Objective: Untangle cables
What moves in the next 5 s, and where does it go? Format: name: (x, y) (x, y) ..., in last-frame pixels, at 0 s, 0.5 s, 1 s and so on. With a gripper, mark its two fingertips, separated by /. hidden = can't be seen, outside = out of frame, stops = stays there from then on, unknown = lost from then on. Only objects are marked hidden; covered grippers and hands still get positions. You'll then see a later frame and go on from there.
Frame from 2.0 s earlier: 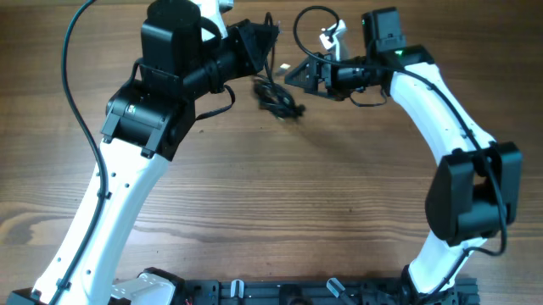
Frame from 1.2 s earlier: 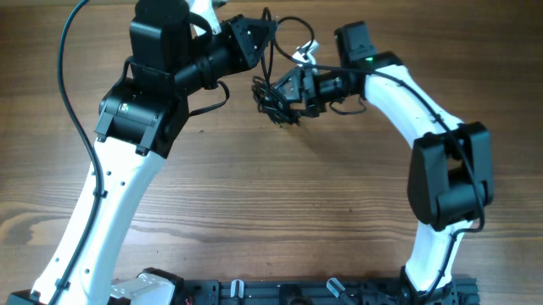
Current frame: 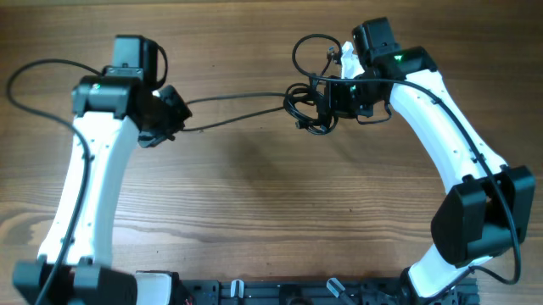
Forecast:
tangled black cable bundle: (297, 108) (287, 131) (278, 139) (273, 142) (265, 134) (266, 145) (263, 162) (261, 161) (260, 160) (259, 155) (258, 148)
robot's left gripper: (176, 126)/(176, 126) (196, 109)/(221, 110) (240, 122)/(256, 132) (251, 131)/(251, 131) (160, 70)/(161, 70) (196, 129)/(199, 127) (189, 125)/(213, 108) (212, 140)/(223, 127) (212, 140)/(223, 127) (219, 128)/(228, 118) (232, 125)/(244, 113)
robot's right gripper: (324, 109)/(327, 110) (311, 118)/(313, 117) (297, 126)/(300, 126) (295, 126)/(297, 126) (301, 128)/(303, 127) (291, 117)/(312, 117) (288, 113)/(314, 115) (266, 127)/(279, 132) (264, 139)/(272, 142) (264, 141)/(265, 141) (261, 113)/(262, 113)

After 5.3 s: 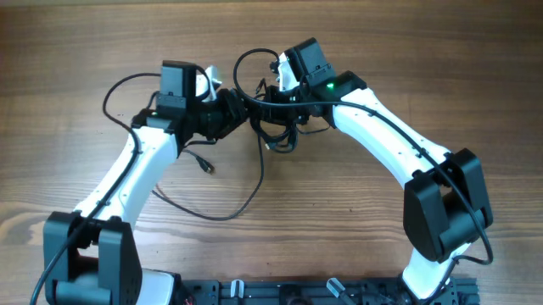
tangled black cable bundle: (258, 144) (258, 144) (259, 136) (261, 120) (259, 131) (255, 151) (254, 151) (264, 135) (276, 126) (262, 143) (265, 142)
robot's left gripper: (246, 118)/(259, 107) (248, 118)/(252, 114) (250, 120)/(251, 119) (249, 125)/(250, 125) (240, 136)/(240, 136) (238, 137)/(238, 137) (238, 137)/(238, 137) (236, 139)/(237, 139) (243, 137)/(243, 137) (216, 143)/(216, 143) (222, 143)/(222, 143)
robot's right gripper: (257, 115)/(258, 116) (255, 119)/(256, 120) (254, 95)/(255, 95) (293, 48)/(293, 48) (316, 74)/(316, 74) (290, 102)/(319, 108) (252, 120)/(269, 125) (273, 113)/(273, 113) (416, 27)/(416, 28) (396, 54)/(396, 55) (277, 139)/(293, 141)

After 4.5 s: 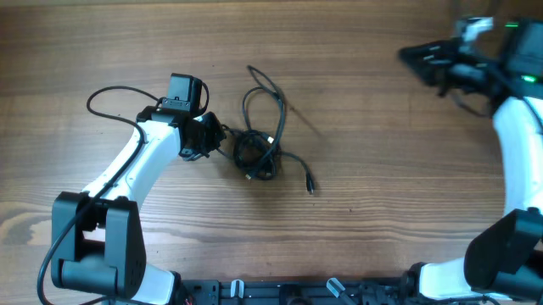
tangled black cable bundle: (262, 143) (265, 142) (262, 141) (261, 119) (263, 117) (268, 125) (277, 127) stops
robot's left gripper: (216, 143)/(216, 143) (222, 143)/(222, 143) (220, 142)/(220, 142) (215, 145)/(215, 145) (210, 147)/(210, 147) (210, 147)/(210, 147) (206, 146)/(214, 140) (198, 145)/(223, 130) (198, 140)/(224, 125) (211, 134)/(241, 120) (217, 130)/(248, 118)
robot's right gripper: (396, 54)/(396, 55) (277, 139)/(293, 141) (248, 159)/(265, 163) (265, 97)/(266, 98) (325, 52)/(325, 53) (367, 82)/(368, 82) (398, 78)/(410, 86) (391, 77)/(418, 94) (393, 78)/(422, 96) stops

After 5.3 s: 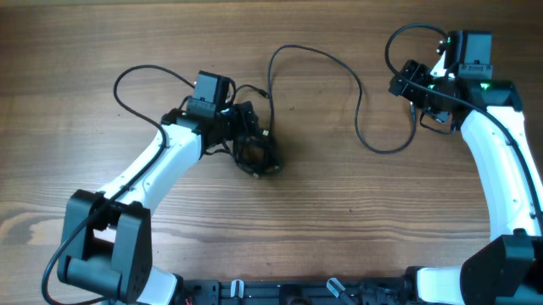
tangled black cable bundle: (283, 128) (286, 128) (287, 129) (287, 129) (287, 129) (287, 129) (279, 127) (268, 120) (268, 110) (270, 108) (290, 105)
robot's left gripper: (225, 130)/(257, 120) (234, 129)/(263, 123) (236, 132)/(248, 130) (223, 128)/(243, 124) (226, 137)/(245, 133) (224, 134)/(234, 131) (209, 127)/(210, 127) (211, 100)/(211, 100) (210, 95)/(210, 95) (210, 96)/(210, 96) (196, 122)/(196, 122)
robot's right gripper: (393, 81)/(422, 99) (393, 82)/(422, 100) (390, 83)/(420, 99) (388, 83)/(418, 99) (387, 83)/(417, 99) (387, 84)/(416, 100) (347, 90)/(375, 101) (286, 103)/(308, 107) (242, 121)/(259, 122) (237, 117)/(239, 117) (279, 105)/(280, 106)

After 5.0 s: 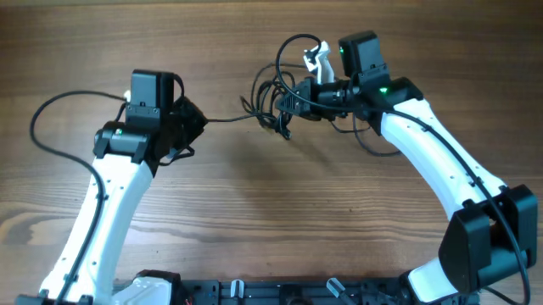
tangled black cable bundle: (290, 105) (297, 113) (288, 133) (274, 154) (275, 154) (276, 154) (274, 129) (275, 126) (277, 123) (284, 106) (284, 112)
robot's left gripper: (196, 122)/(196, 122) (234, 110)/(234, 110) (255, 115)/(255, 115) (227, 144)/(249, 129) (213, 175)/(229, 166) (224, 182)/(233, 178) (232, 152)/(232, 151) (230, 139)/(230, 139) (231, 141)/(231, 141) (243, 130)/(243, 129) (237, 121)/(237, 121)
robot's right gripper: (279, 105)/(280, 106) (267, 115)/(269, 115) (268, 111)/(274, 113) (278, 126)/(299, 130) (269, 142)/(290, 144) (269, 143)/(290, 143) (264, 146)/(278, 144) (254, 139)/(265, 136) (258, 141)/(258, 141) (329, 91)/(329, 91) (328, 106)/(347, 113)

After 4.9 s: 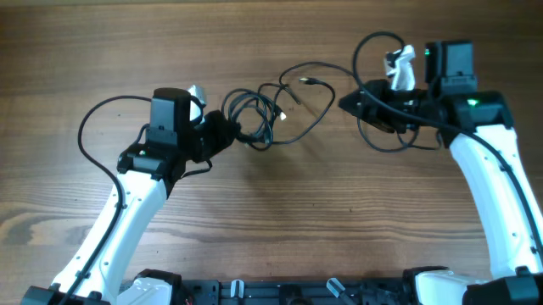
tangled black cable bundle: (284, 112) (283, 114) (281, 116) (282, 114) (278, 128) (282, 131) (283, 134) (283, 131) (288, 124) (295, 124) (294, 127)
robot's left gripper: (237, 127)/(237, 127) (236, 121)/(237, 121) (234, 123)/(234, 123) (233, 125)/(233, 124) (216, 142)/(216, 142) (237, 134)/(237, 134) (239, 137)/(239, 137) (235, 141)/(235, 141) (244, 105)/(244, 105) (260, 92)/(260, 91) (250, 110)/(251, 110)
robot's right gripper: (338, 104)/(353, 111) (276, 119)/(293, 114) (264, 130)/(265, 130) (266, 119)/(266, 118) (390, 59)/(390, 59) (275, 108)/(288, 107) (267, 133)/(278, 130) (265, 121)/(266, 121) (346, 115)/(346, 116) (329, 105)/(348, 113) (318, 85)/(341, 85)

